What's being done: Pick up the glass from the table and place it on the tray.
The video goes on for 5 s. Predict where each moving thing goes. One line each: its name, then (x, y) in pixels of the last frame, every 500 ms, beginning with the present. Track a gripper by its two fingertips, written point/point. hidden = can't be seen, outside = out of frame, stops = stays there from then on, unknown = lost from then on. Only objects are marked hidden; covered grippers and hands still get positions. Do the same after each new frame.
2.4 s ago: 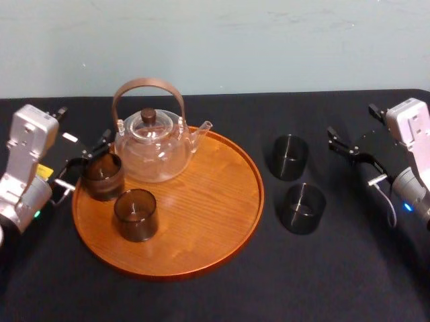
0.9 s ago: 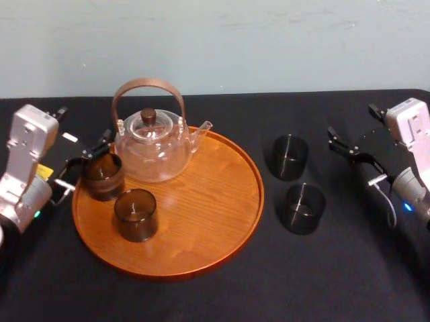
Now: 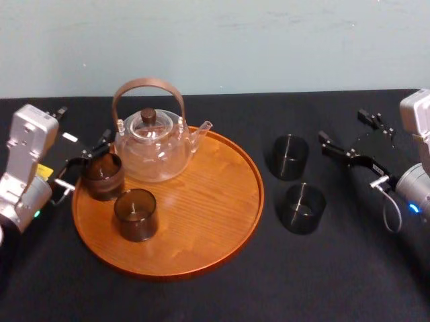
smoky glass cup: (302, 209) (302, 209) (302, 209) (302, 209) (302, 209) (302, 209) (302, 209) (302, 209) (302, 209) (301, 206) (295, 193)
robot's right gripper: (323, 133)/(359, 114) (313, 158)/(345, 134) (312, 188)/(340, 160) (311, 209)/(337, 179) (309, 217)/(336, 190) (305, 217)/(331, 192) (297, 216)/(322, 191) (289, 214)/(314, 188) (289, 213)/(313, 188) (290, 212)/(312, 188) (289, 203)/(311, 179)

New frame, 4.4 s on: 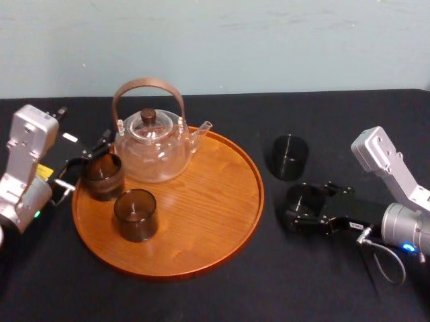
smoky glass cup: (302, 209) (296, 196) (282, 184) (240, 176) (209, 187) (205, 202) (204, 211) (204, 214) stops
robot's right gripper: (290, 212)/(312, 188) (290, 206)/(313, 183) (271, 188)/(291, 161) (223, 182)/(241, 151) (194, 196)/(209, 164) (192, 210)/(207, 179) (192, 219)/(207, 189) (191, 222)/(207, 191) (191, 223)/(208, 190) (191, 223)/(208, 189) (204, 225)/(221, 190)

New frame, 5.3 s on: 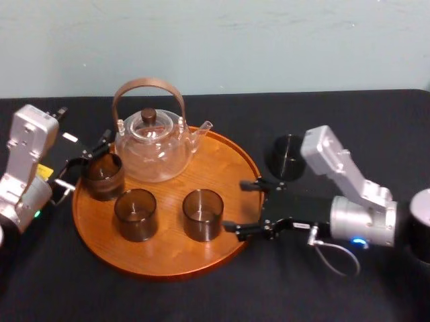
smoky glass cup: (290, 158) (290, 158) (290, 158) (290, 158) (290, 158) (290, 158) (290, 158) (290, 158) (290, 157) (290, 157) (292, 149)
robot's right gripper: (225, 221)/(242, 185) (266, 187)/(290, 158) (299, 153)/(330, 134) (305, 160)/(336, 143) (292, 168)/(322, 151) (285, 159)/(314, 142) (278, 155)/(307, 139) (272, 156)/(301, 139) (274, 155)/(300, 140) (275, 154)/(301, 140) (277, 146)/(302, 130)

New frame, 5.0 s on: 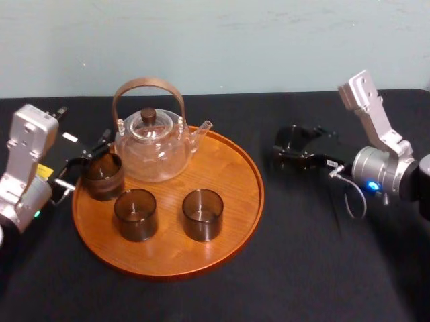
smoky glass cup: (292, 149) (269, 152) (246, 154) (223, 157) (224, 166) stops
robot's right gripper: (277, 146)/(302, 130) (248, 135)/(270, 113) (214, 149)/(233, 124) (208, 160)/(227, 136) (210, 168)/(229, 145) (210, 171)/(230, 148) (211, 175)/(232, 149) (211, 174)/(232, 149) (226, 176)/(247, 150) (259, 176)/(281, 147) (289, 151)/(321, 128)

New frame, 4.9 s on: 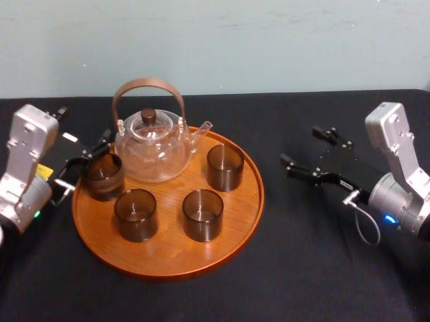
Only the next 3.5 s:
robot's right gripper: (284, 154)/(315, 130) (301, 150)/(336, 132) stops

